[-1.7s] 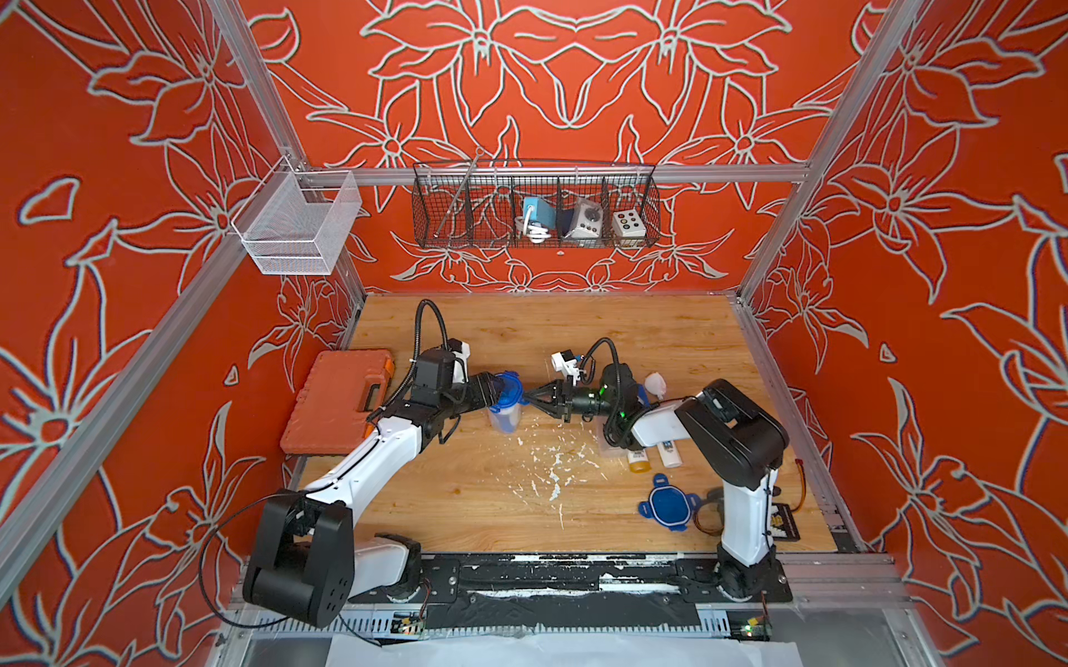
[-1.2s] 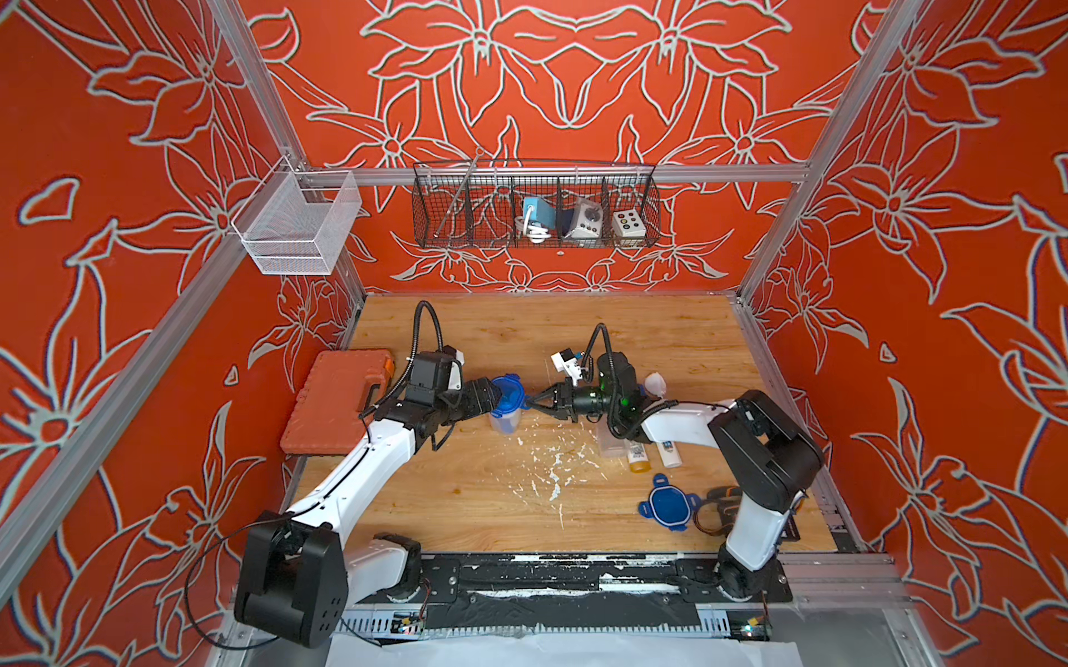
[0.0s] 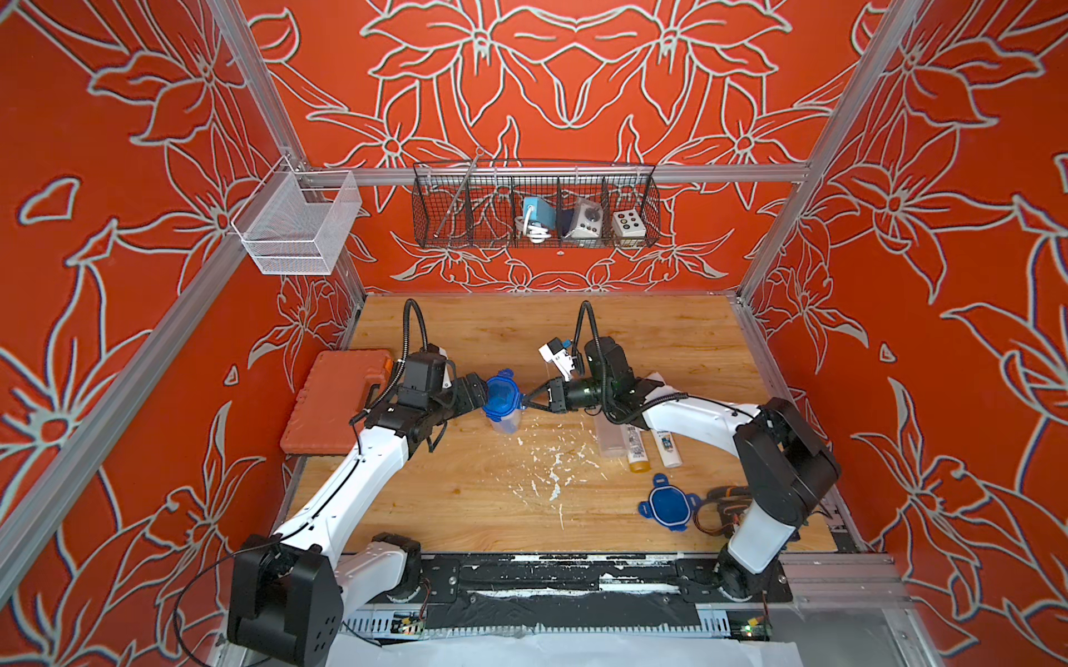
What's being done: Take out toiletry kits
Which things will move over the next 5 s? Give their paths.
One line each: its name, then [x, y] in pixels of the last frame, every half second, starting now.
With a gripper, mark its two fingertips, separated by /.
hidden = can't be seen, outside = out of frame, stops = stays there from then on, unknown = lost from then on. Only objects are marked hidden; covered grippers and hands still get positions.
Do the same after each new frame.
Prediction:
blue clip lid: [502, 395] [501, 392] [499, 389] [502, 409] [536, 461] [591, 479] hidden hidden [557, 507] stops
left gripper: [486, 402]/[486, 384] [483, 400]/[482, 381] [479, 397]/[478, 379] [472, 392]/[467, 374] [469, 392]/[463, 374] [471, 395]/[466, 379] [464, 397]/[459, 380] [469, 398]/[464, 383] [477, 396]/[475, 383] [482, 391]/[486, 379] [484, 386]/[494, 373]
right gripper: [522, 397]/[522, 402] [520, 394]/[520, 399] [518, 391]/[518, 396] [519, 408]/[519, 413] [549, 464]/[552, 469] [587, 492]/[592, 499] [532, 505]/[537, 512] [530, 505]/[545, 523] [567, 465]/[587, 493] [566, 434]/[585, 462] [524, 427]/[543, 451]

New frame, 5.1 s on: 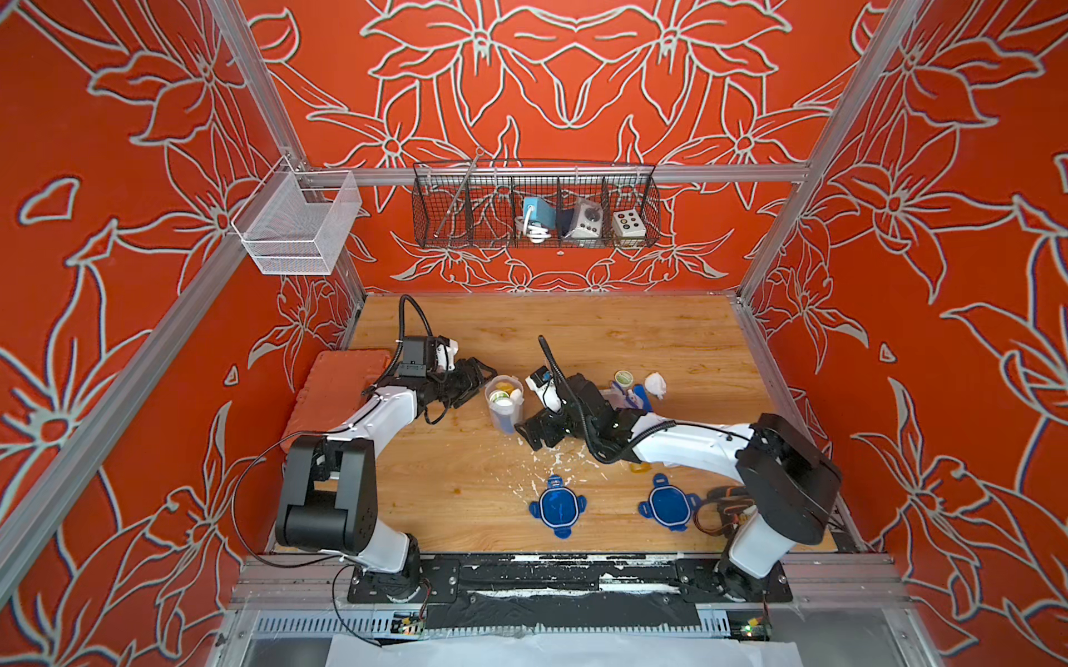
clear plastic container: [504, 405] [504, 404] [502, 409] [499, 410] [499, 410] [499, 412] [505, 425] [489, 464] [483, 475] stops
small round white jar: [504, 405] [502, 404] [501, 405] [496, 407] [495, 406] [496, 409] [501, 424] [484, 460] [474, 462] [467, 460] hidden
blue travel toothbrush: [506, 422] hidden hidden hidden hidden hidden [506, 440] [492, 480] [489, 491] [486, 495] [480, 491]
left gripper: [484, 385]/[496, 372] [486, 387]/[499, 370] [484, 387]/[499, 370] [484, 389]/[501, 372] [484, 388]/[501, 371] [482, 386]/[497, 371] [474, 385]/[482, 373] [451, 404]/[452, 392] [452, 415]/[456, 405] stops
right gripper: [516, 425]/[534, 449] [496, 420]/[516, 442] [489, 420]/[509, 442] [486, 428]/[508, 451] [487, 426]/[509, 449] [491, 428]/[513, 451] [502, 448]/[525, 469] [492, 490]/[519, 507] [480, 487]/[502, 506] [469, 477]/[486, 500] [467, 465]/[485, 489]

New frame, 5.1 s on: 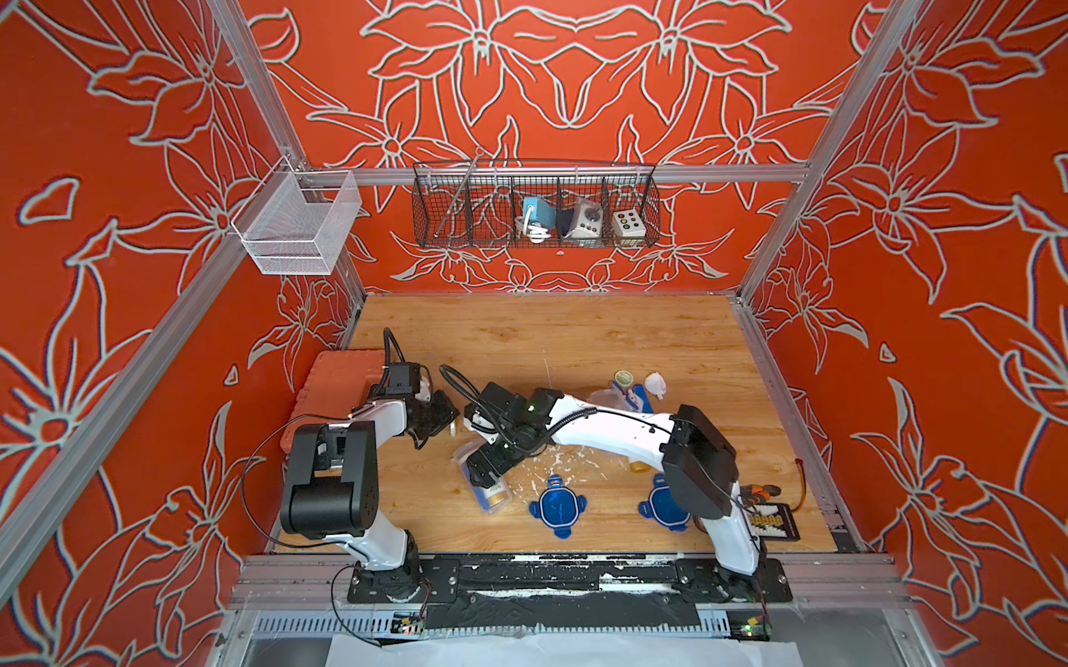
blue travel toothbrush: [479, 490] [476, 484] [474, 480] hidden hidden hidden hidden [472, 480] [461, 468] [449, 466] [446, 470]
right gripper: [467, 464]/[486, 487] [487, 504]/[511, 529] [481, 497]/[504, 522] [469, 515]/[494, 539] [471, 510]/[494, 532] [473, 508]/[497, 531] [475, 506]/[501, 531] [477, 502]/[503, 527] [479, 498]/[503, 523] [484, 499]/[508, 525] [494, 503]/[516, 530]

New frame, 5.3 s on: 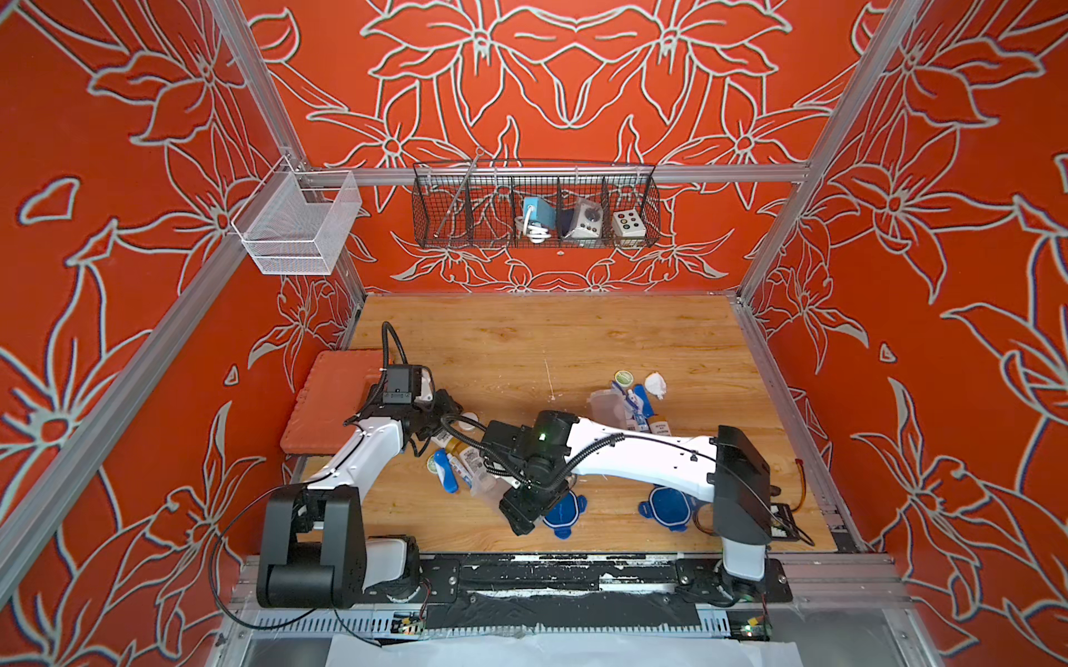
clear plastic container: [492, 479] [486, 475] [504, 422] [514, 422] hidden hidden hidden hidden [516, 419] stops
left gripper: [456, 417]/[462, 407] [456, 417]/[462, 407] [456, 415]/[462, 404] [457, 412]/[464, 402] [462, 412]/[469, 400] [464, 412]/[471, 400] [466, 412]/[472, 402] [467, 411]/[474, 401] [469, 399]/[474, 387] [469, 383]/[469, 365] [451, 421]/[441, 391]
right gripper: [499, 505]/[521, 534] [484, 499]/[502, 527] [507, 440]/[521, 470] [502, 435]/[514, 465] [497, 440]/[507, 470] [497, 437]/[506, 467] [499, 425]/[505, 455] [496, 421]/[503, 451] [538, 412]/[544, 446] [661, 418]/[666, 454] [703, 430]/[710, 442]

